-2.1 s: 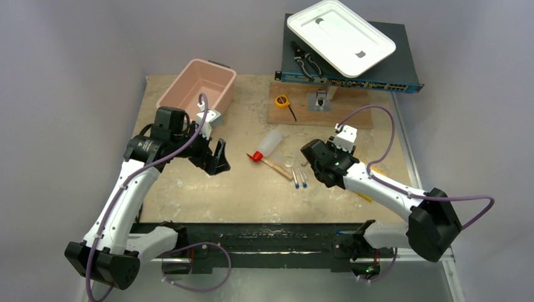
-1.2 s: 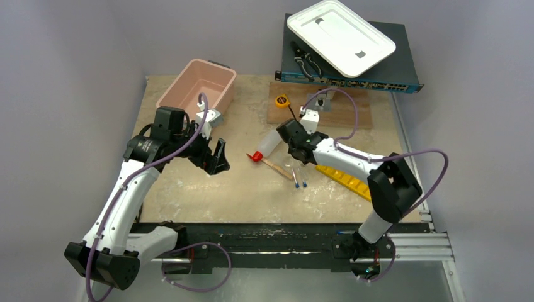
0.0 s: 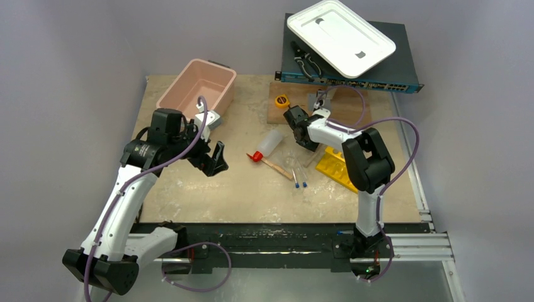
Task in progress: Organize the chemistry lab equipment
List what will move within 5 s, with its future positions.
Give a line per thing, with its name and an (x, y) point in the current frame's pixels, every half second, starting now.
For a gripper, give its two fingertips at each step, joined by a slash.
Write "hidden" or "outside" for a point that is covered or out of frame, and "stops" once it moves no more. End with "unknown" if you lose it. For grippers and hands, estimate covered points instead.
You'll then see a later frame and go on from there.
clear glass test tube: hidden hidden hidden hidden hidden (249, 167) (230, 169) (223, 170) (219, 170) hidden hidden
robot's left gripper: (211, 150)/(228, 166) (211, 149)/(228, 166) (213, 150)/(229, 167) (219, 153)/(230, 176) (224, 157)/(229, 184) (214, 150)/(218, 182) (220, 150)/(220, 166) (220, 150)/(220, 161) (220, 156)/(220, 161) (219, 157)/(219, 159) (216, 149)/(218, 153)
robot's right gripper: (309, 143)/(315, 147) (309, 145)/(311, 146) (303, 139)/(304, 140) (288, 143)/(289, 143) (268, 151)/(269, 150) (247, 167)/(248, 166) (226, 167)/(226, 166) (221, 170)/(222, 169) (217, 170)/(217, 170) (215, 170)/(219, 168) (226, 152)/(236, 145)

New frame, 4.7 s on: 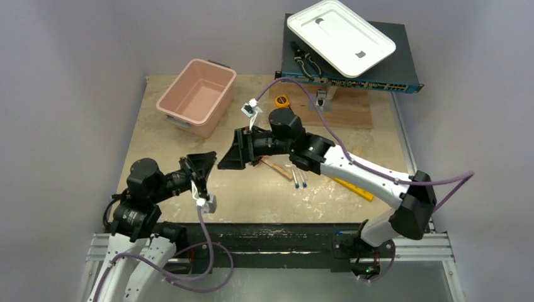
robot's left gripper: (216, 153)/(217, 157) (221, 159)/(223, 162) (225, 158)/(227, 161) (225, 157)/(227, 159) (218, 152)/(233, 168) (218, 152)/(233, 167) (215, 149)/(231, 163) (215, 147)/(231, 160) (214, 144)/(230, 158) stops
robot's right gripper: (218, 166)/(226, 161) (224, 150)/(236, 141) (219, 147)/(227, 142) (218, 144)/(221, 142) (257, 149)/(259, 149) (340, 174)/(342, 176) (363, 166)/(365, 168) (366, 161)/(368, 162) (363, 163)/(365, 165) stops

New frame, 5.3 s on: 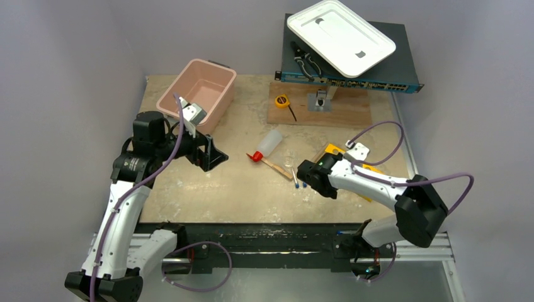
robot's left gripper: (211, 140)/(228, 155) (211, 140)/(227, 155) (210, 138)/(227, 154) (210, 137)/(227, 153) (210, 136)/(227, 153) (210, 137)/(226, 153) (207, 137)/(225, 154) (205, 138)/(223, 153) (203, 137)/(221, 152) (195, 121)/(216, 134) (199, 107)/(217, 118)
robot's right gripper: (356, 163)/(358, 165) (358, 165)/(360, 167) (363, 167)/(365, 169) (364, 167)/(366, 169) (359, 164)/(367, 172) (355, 158)/(360, 163) (323, 167)/(326, 169) (324, 165)/(326, 167) (335, 164)/(337, 166) (318, 148)/(329, 155) (272, 156)/(297, 156)

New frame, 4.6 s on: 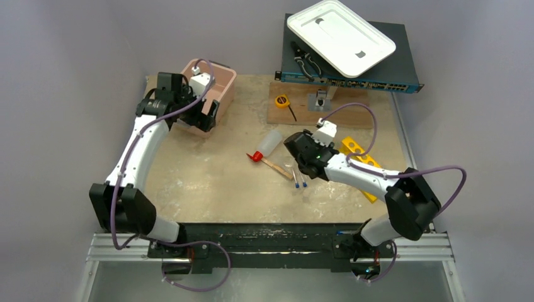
pink plastic bin: (197, 97) (199, 97) (201, 102) (194, 129) (198, 142) (197, 143) (197, 143) (197, 143) (197, 143) (197, 143) (201, 148)
robot's left gripper: (194, 112)/(215, 124) (203, 107)/(216, 116) (202, 118)/(204, 120) (186, 151)/(188, 153) (194, 169)/(198, 174) (187, 142)/(199, 155) (165, 124)/(180, 134) (166, 129)/(179, 137) (165, 127)/(180, 136) (158, 121)/(175, 128) (174, 138)/(177, 140)
robot's right gripper: (303, 147)/(318, 154) (267, 157)/(292, 155) (264, 152)/(289, 148) (264, 152)/(288, 150) (262, 146)/(285, 144) (275, 149)/(286, 148) (281, 147)/(288, 147) (284, 149)/(286, 148) (284, 149)/(286, 149) (287, 146)/(288, 146) (280, 135)/(281, 135)

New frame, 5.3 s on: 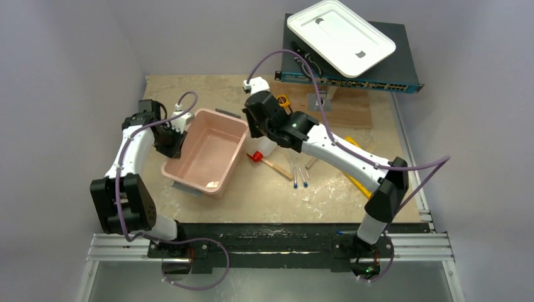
wash bottle with red cap: (267, 145) (267, 145) (267, 145) (267, 145) (267, 145) (267, 145) (267, 145) (271, 144) (281, 141) (274, 139) (274, 139)
wooden test tube clamp: (277, 169) (277, 169) (277, 169) (277, 169) (277, 169) (277, 169) (277, 169) (278, 171) (272, 180) (243, 133) (236, 142)
robot's left gripper: (177, 155)/(180, 157) (178, 162)/(182, 165) (180, 152)/(190, 159) (170, 137)/(184, 143) (169, 137)/(183, 141) (165, 132)/(184, 136) (164, 133)/(184, 137) stops
robot's right gripper: (251, 124)/(252, 124) (219, 134)/(220, 133) (218, 150)/(219, 149) (212, 148)/(217, 144) (206, 143)/(220, 133) (272, 149)/(283, 146) (276, 170)/(286, 167) (276, 171)/(281, 170) (273, 184)/(275, 183) (249, 144)/(251, 143) (224, 151)/(226, 151)

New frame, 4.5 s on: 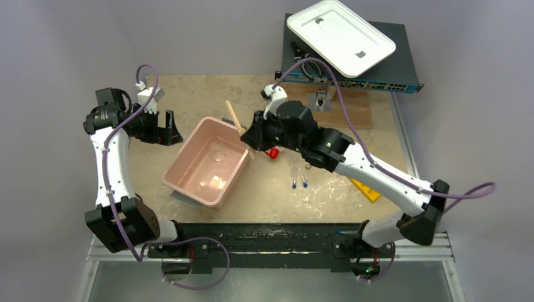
wooden test tube clamp: (240, 129) (235, 143) (230, 156) (226, 168) stops
thin tan test tube brush: (316, 156) (316, 156) (316, 156) (316, 156) (316, 156) (316, 156) (309, 153) (265, 135) (228, 160) stops
robot's left gripper: (161, 135)/(182, 139) (160, 135)/(182, 139) (159, 135)/(181, 139) (159, 135)/(181, 139) (160, 136)/(181, 140) (158, 137)/(180, 141) (156, 136)/(179, 140) (156, 136)/(178, 139) (150, 133)/(175, 136) stops
robot's right gripper: (243, 138)/(245, 137) (225, 152)/(227, 152) (222, 149)/(233, 150) (270, 136)/(280, 138) (310, 153)/(321, 157) (311, 156)/(318, 159) (315, 159)/(317, 160) (282, 138)/(285, 139) (221, 146)/(224, 146) (219, 155)/(222, 156) (218, 149)/(228, 150)

